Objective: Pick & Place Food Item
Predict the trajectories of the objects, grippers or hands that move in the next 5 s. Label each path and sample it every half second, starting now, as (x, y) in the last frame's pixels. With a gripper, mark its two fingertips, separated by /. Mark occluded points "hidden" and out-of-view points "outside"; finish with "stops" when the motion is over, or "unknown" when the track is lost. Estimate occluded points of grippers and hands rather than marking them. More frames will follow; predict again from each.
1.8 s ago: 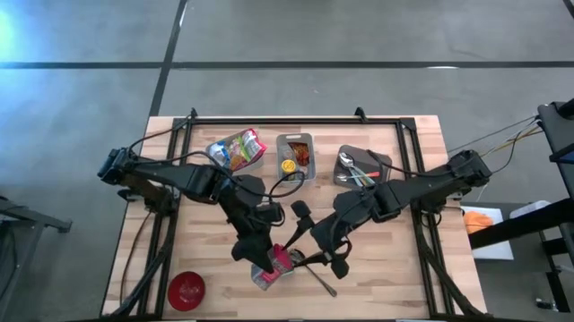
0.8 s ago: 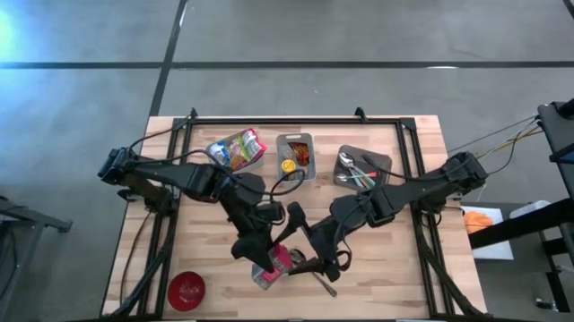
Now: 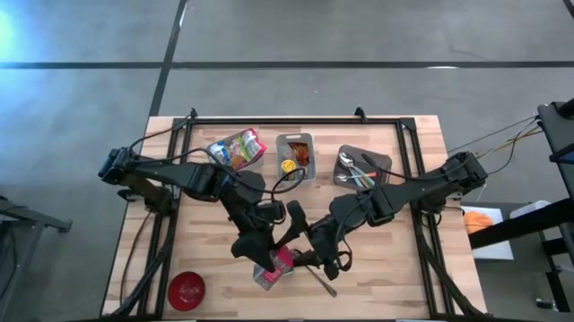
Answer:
pink-lidded spice container: (274, 268) (277, 231) (281, 194) (291, 143) (298, 121) (299, 127) (300, 135) (302, 142) (304, 147) (305, 150) (306, 152)
robot's left gripper: (278, 258)/(274, 269) (274, 251)/(270, 261) (248, 196)/(250, 203) (235, 178)/(239, 186) (229, 172)/(234, 183) (227, 172)/(231, 182) stops
robot's right gripper: (285, 268)/(275, 253) (287, 271)/(277, 256) (283, 220)/(281, 204) (293, 138)/(297, 125) (300, 124)/(304, 114) (302, 127)/(305, 117) (304, 135)/(306, 125) (303, 143)/(304, 133) (303, 151)/(304, 141) stops

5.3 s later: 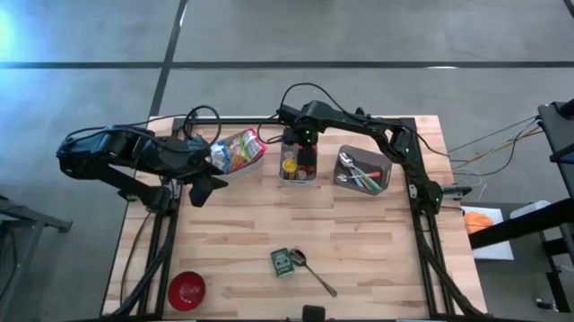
green spice tin: (283, 263) (283, 263) (283, 263) (283, 263) (283, 263) (283, 263) (283, 263) (283, 263) (281, 264) (275, 267) (271, 270)
robot's left gripper: (223, 173)/(228, 184) (223, 173)/(227, 184) (221, 174)/(227, 185) (223, 180)/(229, 190) (233, 191)/(238, 201) (238, 208)/(247, 215) stops
robot's right gripper: (305, 156)/(305, 145) (305, 159)/(305, 147) (306, 159)/(308, 143) (307, 152)/(317, 138) (308, 194)/(315, 175) (315, 248)/(324, 228) (314, 269)/(323, 251) (310, 276)/(317, 257) (310, 276)/(313, 265) (313, 269)/(313, 269) (315, 267)/(315, 267)

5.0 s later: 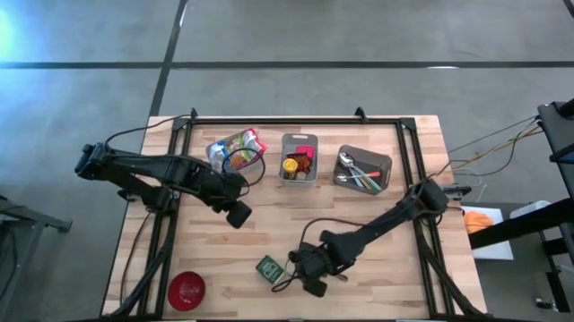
metal spoon: (317, 267) (341, 209) (352, 181) (359, 170) (362, 172) (362, 173) (362, 174) (362, 174) hidden hidden hidden
robot's left gripper: (237, 209)/(246, 216) (237, 211)/(245, 219) (237, 211)/(244, 219) (237, 210)/(244, 219) (237, 211)/(245, 219) (237, 211)/(245, 219) (238, 211)/(246, 219) (241, 219)/(249, 226) (252, 223)/(254, 235) (265, 238)/(261, 252) (276, 250)/(270, 263)
robot's right gripper: (315, 267)/(315, 267) (338, 207)/(338, 207) (356, 162)/(356, 162) (361, 165)/(361, 165) (363, 169)/(363, 169) (357, 175)/(360, 170) (349, 170)/(356, 161) (343, 178)/(349, 167) (344, 200)/(347, 188) stops

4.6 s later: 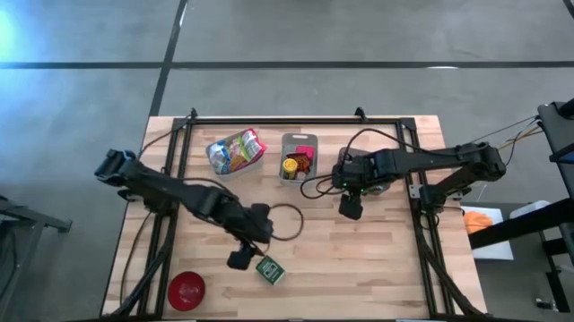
green spice tin: (271, 270) (271, 270) (271, 270) (271, 270) (271, 270) (271, 270) (270, 270) (268, 268) (273, 253) (277, 242) (278, 238)
robot's left gripper: (268, 241)/(263, 255) (276, 252)/(270, 265) (276, 252)/(268, 270) (275, 248)/(266, 270) (274, 249)/(264, 271) (271, 257)/(260, 278) (274, 258)/(263, 278) (267, 259)/(261, 274) (268, 247)/(271, 261) (269, 249)/(275, 257) (271, 245)/(276, 252)
robot's right gripper: (343, 201)/(346, 188) (343, 201)/(346, 188) (340, 200)/(343, 188) (339, 200)/(343, 188) (339, 200)/(342, 188) (339, 200)/(342, 188) (337, 200)/(341, 188) (336, 200)/(339, 188) (333, 200)/(337, 187) (306, 196)/(309, 183) (304, 217)/(304, 205)

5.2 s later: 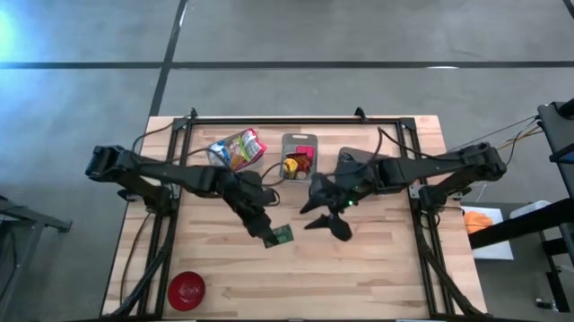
green spice tin: (278, 236) (284, 224) (287, 221) (289, 219) (290, 215) (289, 202) (284, 189) (280, 186) (277, 186) (274, 186) (271, 163)
robot's left gripper: (272, 238)/(276, 244) (282, 228)/(283, 230) (285, 223)/(285, 226) (286, 224)/(285, 225) (287, 217)/(281, 220) (268, 168)/(264, 192) (272, 170)/(268, 197) (277, 171)/(273, 198) (276, 179)/(274, 190) (272, 182)/(270, 191) (269, 164)/(269, 170)
robot's right gripper: (305, 227)/(301, 213) (302, 225)/(296, 209) (301, 228)/(295, 212) (293, 227)/(288, 214) (294, 227)/(290, 217) (292, 205)/(290, 195) (289, 193)/(288, 182) (281, 192)/(281, 182) (280, 191)/(280, 181) (282, 202)/(281, 183) (286, 194)/(289, 171)

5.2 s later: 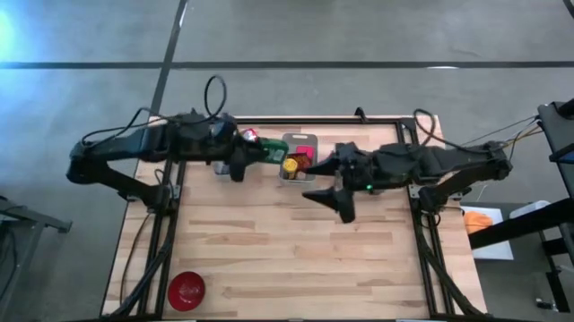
green spice tin: (271, 150) (278, 155) (277, 137) hidden hidden hidden (286, 148) stops
robot's left gripper: (267, 151)/(269, 156) (274, 151)/(278, 155) (280, 137)/(284, 141) (285, 131)/(288, 136) (288, 134)/(291, 138) (287, 138)/(290, 143) (285, 146)/(288, 151) (286, 147)/(289, 154) (284, 143)/(290, 156) (280, 135)/(287, 148) (270, 137)/(274, 145)
robot's right gripper: (300, 190)/(302, 169) (325, 185)/(328, 168) (328, 189)/(334, 173) (329, 188)/(337, 175) (330, 187)/(338, 176) (330, 186)/(339, 174) (330, 184)/(339, 173) (329, 184)/(339, 173) (330, 185)/(339, 174) (329, 185)/(337, 172) (334, 181)/(339, 163)

